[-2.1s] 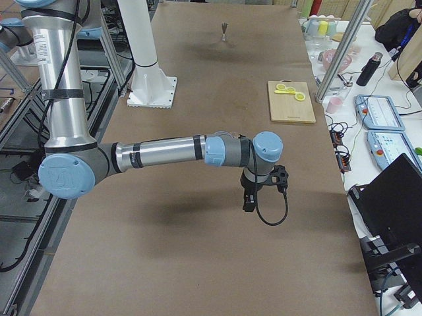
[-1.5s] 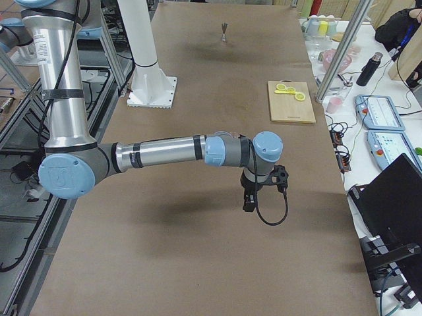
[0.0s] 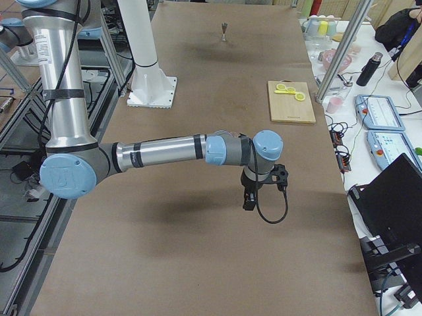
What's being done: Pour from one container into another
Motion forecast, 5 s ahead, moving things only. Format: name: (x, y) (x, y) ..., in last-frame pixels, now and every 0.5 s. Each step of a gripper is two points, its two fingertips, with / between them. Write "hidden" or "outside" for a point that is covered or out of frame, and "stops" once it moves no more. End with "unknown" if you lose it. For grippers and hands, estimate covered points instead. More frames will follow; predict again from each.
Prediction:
robot's left gripper: outside outside outside outside outside (239, 5)/(232, 11) (231, 1)/(225, 6) outside/(223, 3) (225, 2)/(222, 8) (217, 10)/(214, 17) (214, 18)/(210, 24)
robot's right gripper: (245, 185)/(246, 206) (247, 182)/(250, 203) (253, 174)/(259, 195) (255, 164)/(264, 182) (252, 156)/(266, 170) (246, 150)/(263, 160) (234, 147)/(252, 152) (228, 150)/(246, 151) (225, 149)/(243, 148) (228, 147)/(245, 146) (229, 144)/(246, 143)

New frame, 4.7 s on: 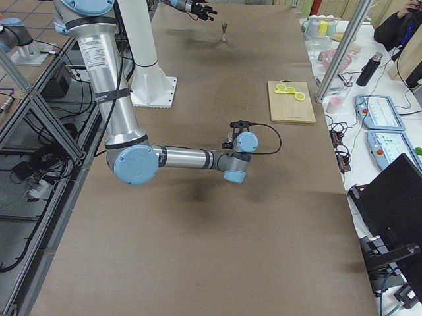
metal jigger: (224, 32) (224, 32) (224, 32) (224, 32) (224, 32) (225, 32) (226, 32) (228, 32) (236, 34) (246, 36) (255, 39)
robot's left gripper: (216, 13)/(212, 19) (214, 19)/(210, 26) (215, 22)/(212, 29) (217, 25)/(215, 31) (219, 27)/(219, 34) (223, 28)/(223, 34) (225, 31)/(226, 33) (228, 31)/(228, 33) (236, 35)/(236, 37) (249, 38)/(248, 40) (258, 37)/(257, 39)
robot's right gripper: (229, 146)/(246, 145) (229, 143)/(245, 142) (227, 141)/(243, 140) (226, 142)/(241, 141) (227, 141)/(239, 140) (228, 141)/(238, 141) (231, 141)/(240, 141) (241, 141)/(250, 141) (253, 133)/(263, 132) (260, 112)/(270, 113) (259, 93)/(269, 95)

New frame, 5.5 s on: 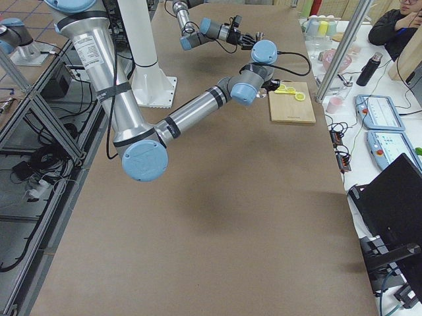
metal jigger: (258, 45) (256, 53) (254, 60) (252, 66) (252, 65) (252, 64) stops
small clear glass cup: (262, 92) (261, 83) (260, 74) (261, 67) (265, 65) (268, 63) (271, 57) (269, 56) (266, 55) (263, 54) (260, 54)
robot's left gripper: (261, 44)/(260, 46) (259, 55)/(258, 57) (259, 66)/(258, 68) (257, 69)/(256, 70) (257, 68)/(256, 70) (258, 66)/(257, 68) (258, 62)/(257, 64) stops
robot's right gripper: (257, 91)/(267, 92) (256, 89)/(266, 88) (256, 74)/(266, 74) (256, 65)/(266, 64) (259, 65)/(268, 65) (265, 66)/(275, 66) (267, 60)/(277, 60) (265, 59)/(274, 59) (259, 59)/(269, 58) (257, 58)/(266, 57) (255, 57)/(264, 57)

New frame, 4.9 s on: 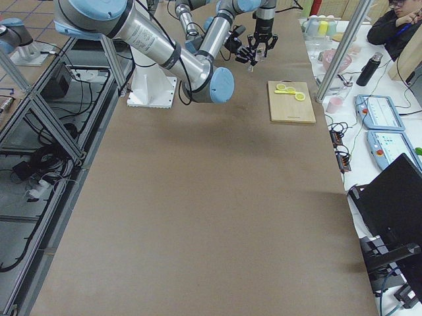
small clear glass cup: (260, 54) (260, 53) (261, 53) (262, 53) (263, 53) (263, 53) (263, 52) (262, 52) (262, 51) (269, 50) (269, 58)
robot's right gripper: (255, 57)/(264, 57) (255, 57)/(264, 57) (256, 55)/(265, 55) (258, 55)/(267, 56) (259, 55)/(267, 56) (259, 55)/(267, 55) (257, 55)/(266, 56) (257, 55)/(265, 56) (258, 54)/(266, 54) (263, 53)/(272, 53) (266, 59)/(275, 59)

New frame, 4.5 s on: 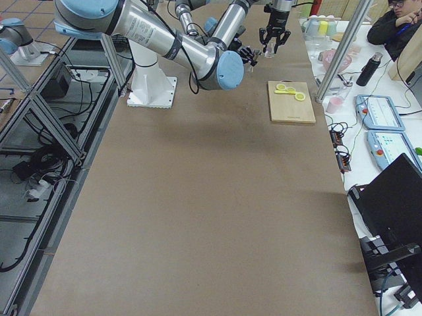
metal jigger: (253, 61) (253, 61) (253, 61) (257, 54) (261, 48) (263, 40) (260, 29) (257, 19) (253, 10) (247, 13) (240, 21)
small clear glass cup: (270, 50) (269, 58) (268, 66) hidden hidden hidden hidden hidden hidden hidden hidden
robot's left gripper: (257, 62)/(255, 64) (257, 62)/(255, 64) (257, 62)/(255, 64) (257, 62)/(255, 64) (263, 53)/(262, 54) (267, 40)/(266, 42) (262, 29)/(261, 31) (258, 18)/(257, 20) (256, 6)/(256, 8) (249, 9)/(249, 10) (240, 19)/(240, 20)
robot's right gripper: (264, 53)/(273, 53) (266, 60)/(275, 60) (261, 72)/(271, 71) (254, 87)/(263, 86) (247, 97)/(256, 96) (246, 111)/(256, 110) (250, 125)/(260, 124) (253, 137)/(262, 135) (253, 143)/(262, 141) (251, 149)/(260, 147) (250, 153)/(259, 151)

